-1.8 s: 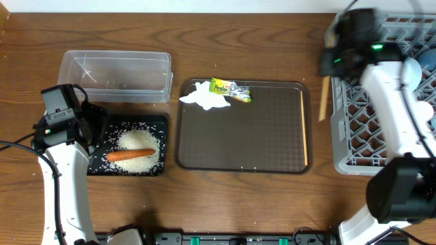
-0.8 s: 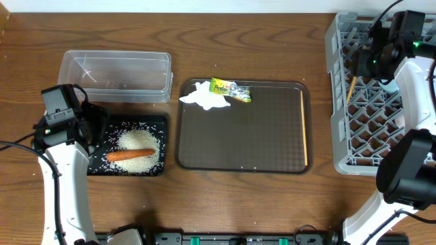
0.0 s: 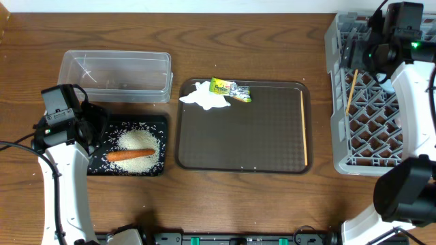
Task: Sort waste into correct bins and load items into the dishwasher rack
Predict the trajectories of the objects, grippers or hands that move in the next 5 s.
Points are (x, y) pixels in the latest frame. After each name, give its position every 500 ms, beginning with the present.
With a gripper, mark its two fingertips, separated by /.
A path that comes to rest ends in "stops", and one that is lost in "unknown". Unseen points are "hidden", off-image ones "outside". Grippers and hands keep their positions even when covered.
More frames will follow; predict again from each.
first wooden chopstick: (354, 78) (354, 78) (354, 78) (354, 78) (352, 84) (347, 95) hidden hidden hidden (347, 95) (347, 95)
robot's right gripper: (344, 53)/(375, 57) (349, 45)/(379, 51) (340, 50)/(367, 55) (334, 50)/(359, 55) (333, 47)/(358, 53) (334, 43)/(359, 48) (280, 73)/(310, 78) (276, 96)/(310, 100) (274, 108)/(305, 110) (274, 115)/(305, 116) (273, 117)/(303, 117)

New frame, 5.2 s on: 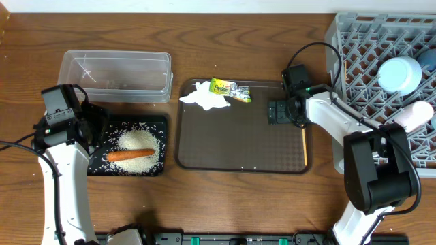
second wooden chopstick: (304, 128) (292, 128) (314, 107) (352, 74) (356, 79) (349, 92) hidden hidden hidden (349, 93) (349, 93)
robot's left gripper: (86, 148)/(99, 116) (86, 148)/(99, 116) (86, 148)/(99, 116) (86, 148)/(99, 116) (86, 148)/(99, 116) (86, 148)/(99, 116) (86, 148)/(99, 116) (86, 148)/(99, 116) (86, 147)/(98, 115) (131, 134)/(144, 107) (194, 118)/(226, 109)
robot's right gripper: (273, 117)/(303, 117) (285, 115)/(287, 115) (293, 102)/(293, 102) (363, 41)/(363, 41) (357, 57)/(363, 58) (342, 67)/(362, 69) (272, 66)/(300, 65) (252, 78)/(281, 75) (327, 61)/(359, 69) (332, 61)/(364, 70) (332, 61)/(364, 69)

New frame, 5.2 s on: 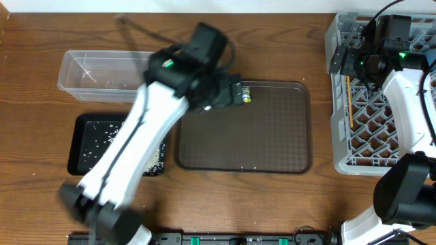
yellow foil wrapper: (230, 89) (230, 89) (230, 89) (231, 92) (215, 81) (169, 66) (146, 76) hidden (146, 76) stops
crumpled white napkin: (206, 96) (206, 96) (206, 96) (206, 96) (206, 96) (206, 96) (206, 96) (206, 96) (206, 96) (199, 92) (163, 75)
robot's left gripper: (203, 100)/(239, 96) (222, 101)/(250, 87) (232, 100)/(252, 82) (240, 95)/(241, 94) (229, 82)/(230, 82) (147, 61)/(150, 57) (132, 77)/(139, 66) (199, 91)/(214, 81) (205, 108)/(216, 96) (209, 110)/(218, 100) (209, 98)/(209, 98)

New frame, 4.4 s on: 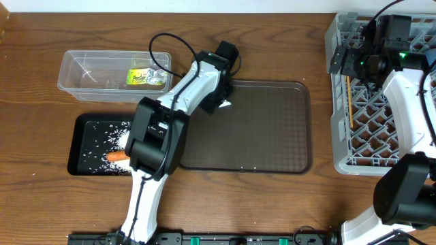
crumpled white napkin: (206, 96) (170, 79) (135, 61) (123, 72) (119, 81) stops
robot's left gripper: (208, 110)/(219, 98) (211, 107)/(211, 107) (154, 59)/(155, 57) (106, 77)/(122, 53) (105, 107)/(126, 81) (105, 173)/(130, 140) (104, 197)/(132, 164) (134, 137)/(168, 133) (146, 134)/(179, 142) (144, 143)/(176, 150) (131, 137)/(166, 142)

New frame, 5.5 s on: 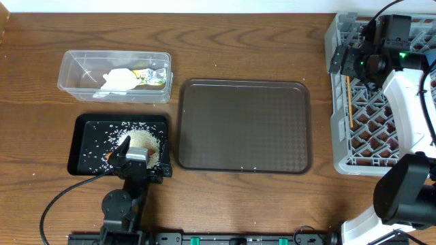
robot's right gripper: (332, 61)/(365, 69) (332, 61)/(365, 69) (332, 61)/(365, 69) (356, 39)/(397, 48) (368, 49)/(415, 56) (336, 96)/(376, 95) (332, 125)/(371, 124) (326, 136)/(364, 135) (331, 138)/(369, 140) stops

